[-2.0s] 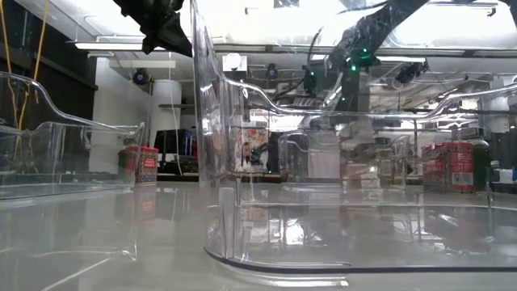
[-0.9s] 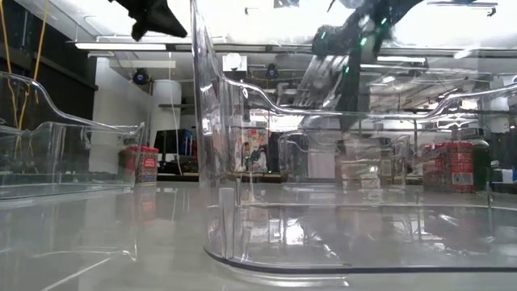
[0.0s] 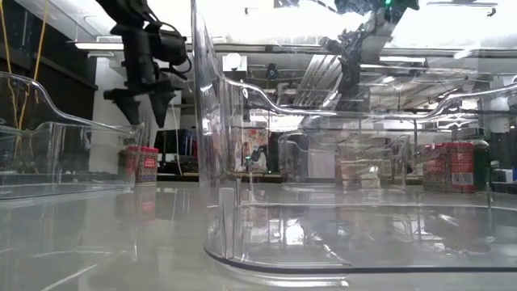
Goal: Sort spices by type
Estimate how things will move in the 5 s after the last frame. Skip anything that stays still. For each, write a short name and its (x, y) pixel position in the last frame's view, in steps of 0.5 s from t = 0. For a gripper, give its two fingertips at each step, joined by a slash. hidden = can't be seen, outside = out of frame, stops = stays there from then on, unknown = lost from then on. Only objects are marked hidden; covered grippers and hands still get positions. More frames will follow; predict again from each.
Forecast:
red smoked paprika tin: (138, 166) (138, 166) (138, 166) (141, 165) (139, 154) (99, 69) (91, 122) (108, 140) (107, 153) (106, 158) (107, 158)
robot's left gripper: (138, 131)/(159, 129) (129, 149)/(153, 149) (136, 153)/(160, 153) (134, 164)/(157, 164) (150, 155)/(164, 152) (104, 70)/(98, 61) (102, 116)/(87, 114) (114, 139)/(97, 139) (127, 139)/(103, 141) (136, 106)/(119, 109) (202, 24)/(207, 11)
robot's right gripper: (339, 94)/(340, 94) (341, 95)/(341, 95) (341, 95)/(341, 95) (340, 95)/(340, 95) (340, 95)/(340, 95) (337, 93)/(337, 93) (335, 92)/(335, 92) (335, 92)/(335, 92) (335, 92)/(335, 92) (329, 84)/(329, 84) (407, 104)/(407, 104)

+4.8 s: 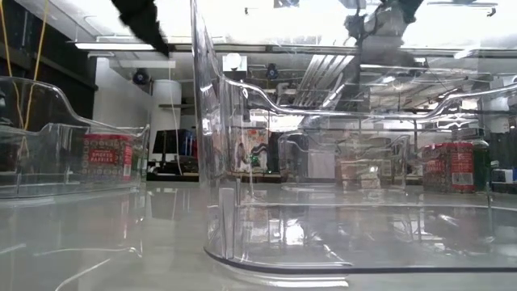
red smoked paprika tin: (448, 167) (448, 167) (449, 167) (436, 167) (358, 164) (268, 163) (212, 164) stops
robot's left gripper: (171, 59)/(172, 55) (221, 11)/outside (223, 12)/outside (222, 11)/outside (207, 15)/outside (201, 17)/(203, 1) (193, 17)/(195, 2) (212, 63)/(197, 51) (218, 135)/(192, 129) (225, 147)/(199, 146) (219, 138)/(195, 136)
robot's right gripper: (360, 85)/(360, 85) (444, 122)/(444, 122) (439, 138)/(439, 138) (424, 149)/(424, 149) (351, 151)/(351, 151) (248, 141)/(248, 141) (245, 101)/(245, 101) (341, 88)/(341, 88) (360, 75)/(360, 75) stops

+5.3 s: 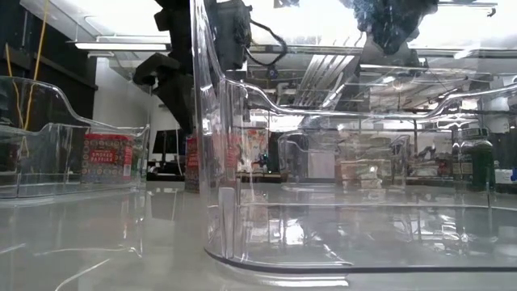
red smoked paprika tin: (107, 158) (107, 158) (107, 158) (107, 158) (107, 158) (107, 158) (107, 158) (107, 158) (107, 158) (110, 159) (120, 160)
red smoked paprika tin: (212, 164) (212, 164) (212, 164) (212, 164) (216, 107) (153, 70) (91, 90) (93, 92) (78, 90) (68, 112) (77, 119)
robot's left gripper: (219, 138)/(191, 134) (219, 139)/(188, 136) (222, 143)/(191, 141) (218, 159)/(188, 157) (230, 119)/(220, 117) (124, 71)/(124, 65) (88, 94)/(87, 92) (89, 97)/(91, 96) (56, 86)/(75, 88) (54, 110)/(75, 112) (67, 117)/(87, 119)

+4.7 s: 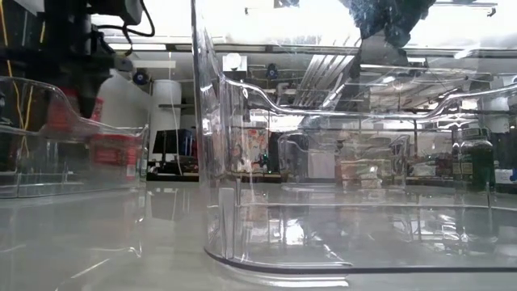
red smoked paprika tin: (114, 159) (124, 160) stops
red smoked paprika tin: (74, 117) (79, 120) (76, 120) (75, 123) (88, 126) (87, 136) (82, 147) (78, 159) stops
robot's left gripper: (61, 114)/(82, 116) (65, 116)/(85, 119) (63, 116)/(81, 119) (64, 118)/(72, 120) (93, 122)/(83, 122) (102, 123)/(82, 122) (111, 119)/(90, 121) (115, 79)/(110, 75) (79, 44)/(79, 44) outside outside
robot's right gripper: (351, 77)/(351, 77) (350, 76)/(350, 76) (350, 76)/(350, 76) (347, 74)/(347, 74) (347, 74)/(347, 74) (347, 74)/(347, 74) (347, 74)/(347, 74) (345, 72)/(345, 72) (334, 65)/(334, 65) (324, 38)/(324, 38) outside

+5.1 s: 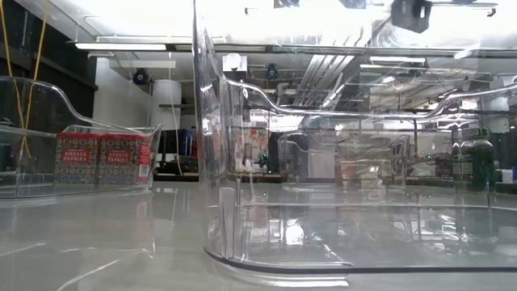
red smoked paprika tin: hidden hidden (12, 120) (8, 175) (8, 175) (8, 175) (83, 178) (189, 176) (196, 177) (203, 177) (218, 177)
robot's left gripper: outside outside (54, 111)/(54, 111) (157, 79)/(157, 79) outside outside (112, 154)/(112, 154) (223, 155)/(223, 155) (288, 85)/(288, 85) (215, 92)/(215, 92) (166, 140)/(166, 140)
robot's right gripper: outside (357, 21)/(357, 21) (360, 19)/(360, 19) (361, 19)/(361, 19) (360, 19)/(360, 19) (360, 19)/(360, 19) (360, 19)/(360, 19) (360, 19)/(360, 19) (358, 18)/(358, 18) (326, 33)/(326, 33) (319, 60)/(319, 61)

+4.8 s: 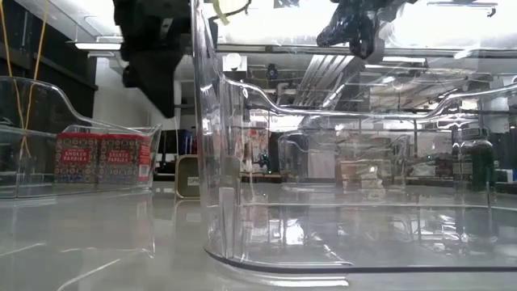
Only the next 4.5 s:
red smoked paprika tin: (208, 177) (234, 177) (258, 177) (258, 177) (258, 177) (264, 177) (275, 176) (277, 173) (276, 169) (275, 166)
robot's left gripper: (173, 118)/(173, 118) (166, 177)/(166, 177) (275, 145)/(275, 145) (237, 92)/(237, 92) (201, 144)/(201, 144) (230, 188)/(230, 188) (235, 195)/(235, 195) stops
robot's right gripper: (320, 44)/(320, 44) (309, 89)/(309, 89) (333, 111)/(333, 111) (320, 129)/(320, 129) (288, 164)/(289, 164) (283, 168)/(283, 168) (283, 168)/(283, 168) (277, 149)/(277, 149) (268, 130)/(268, 130) (249, 109)/(249, 109)

